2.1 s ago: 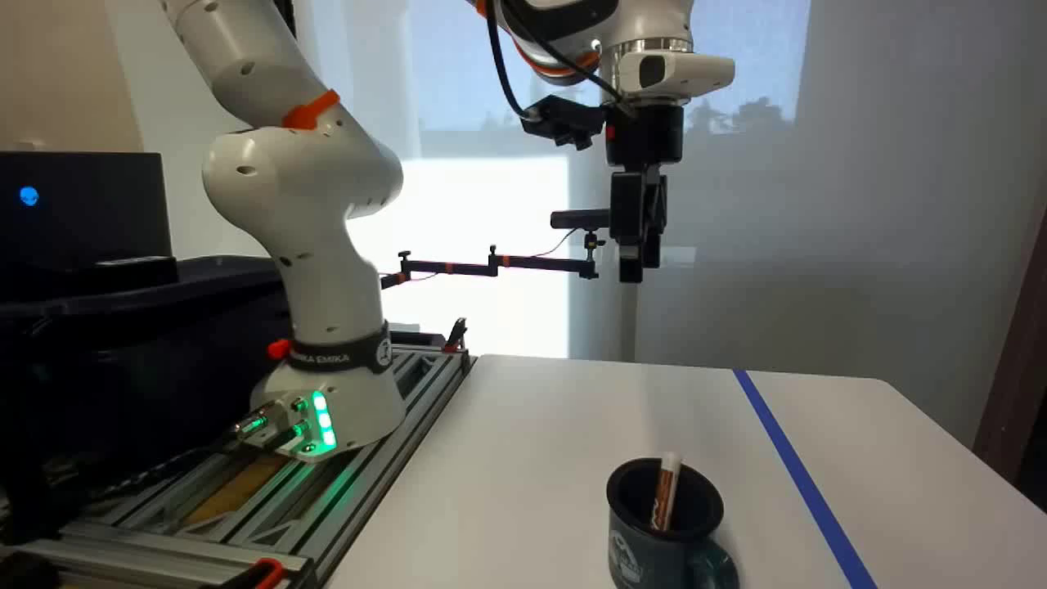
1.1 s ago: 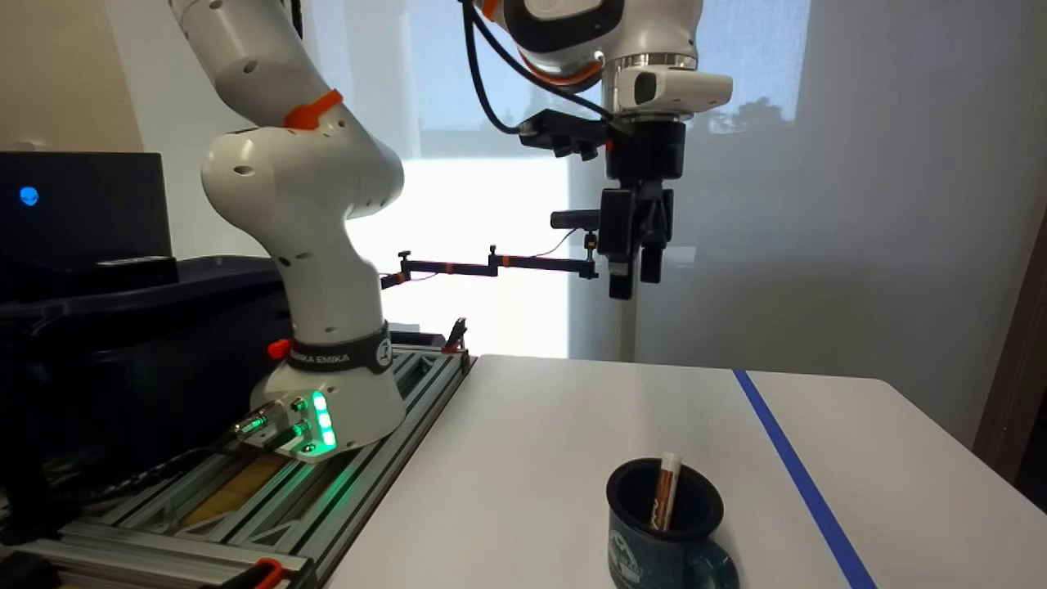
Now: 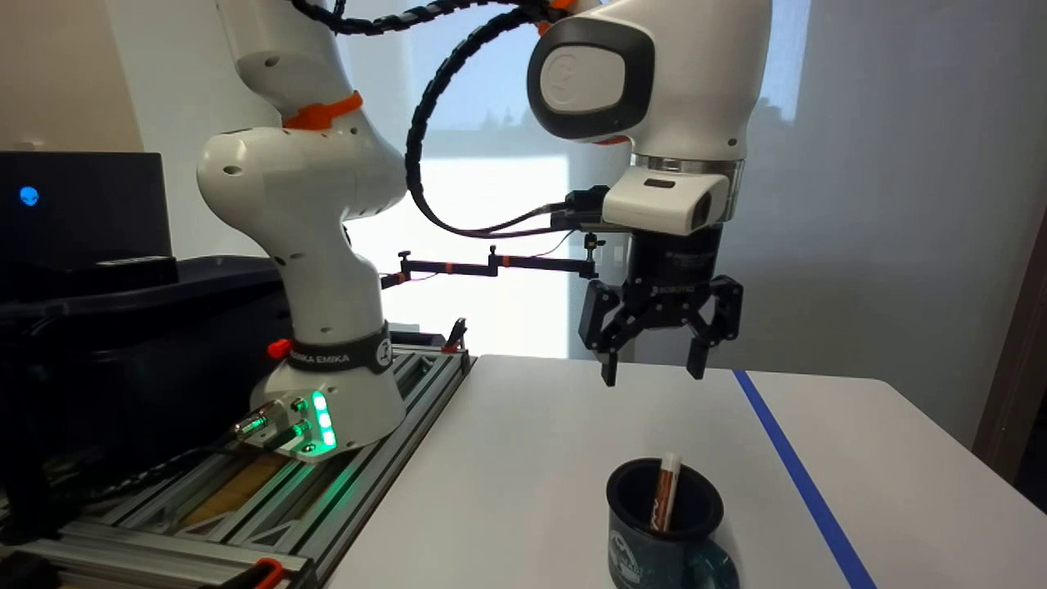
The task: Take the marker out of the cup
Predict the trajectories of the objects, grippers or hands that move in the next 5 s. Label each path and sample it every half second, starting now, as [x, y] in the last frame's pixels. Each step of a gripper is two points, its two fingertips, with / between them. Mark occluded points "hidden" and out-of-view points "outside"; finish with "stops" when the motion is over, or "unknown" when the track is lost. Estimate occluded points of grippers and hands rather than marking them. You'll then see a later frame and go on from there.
gripper: [609, 383]/[688, 376] [631, 408]/[720, 409] [637, 425]/[731, 435] [623, 429]/[716, 446] [614, 434]/[707, 454] [608, 450]/[697, 474] [641, 471]/[686, 485] [640, 476]/[694, 498] [644, 483]/[685, 502] [658, 500]/[689, 515] [654, 496]/[673, 506]

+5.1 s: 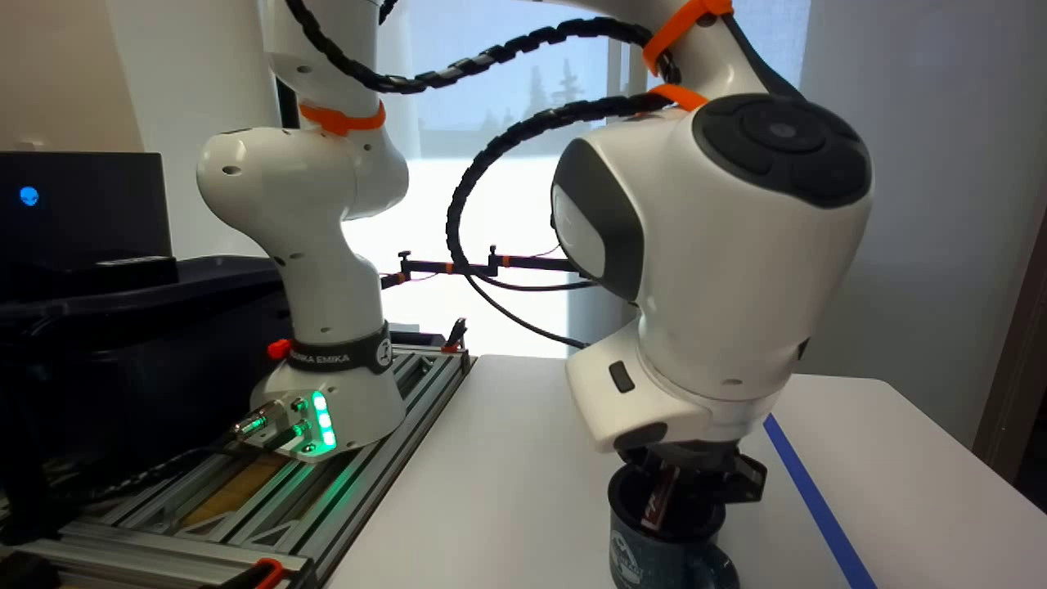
brown and white marker: [658, 504] [658, 452] [659, 399] [652, 418] [640, 443] [627, 470] [615, 492] [612, 498] [612, 497] [612, 489] [614, 489]
gripper: [650, 487]/[669, 497] [662, 415]/[683, 423] [644, 385]/[663, 386] [629, 401]/[644, 396] [640, 412]/[651, 404] [611, 462]/[620, 451] [595, 491]/[602, 478] [575, 515]/[599, 474] [581, 501]/[617, 451] [616, 471]/[641, 425] [636, 461]/[654, 418]

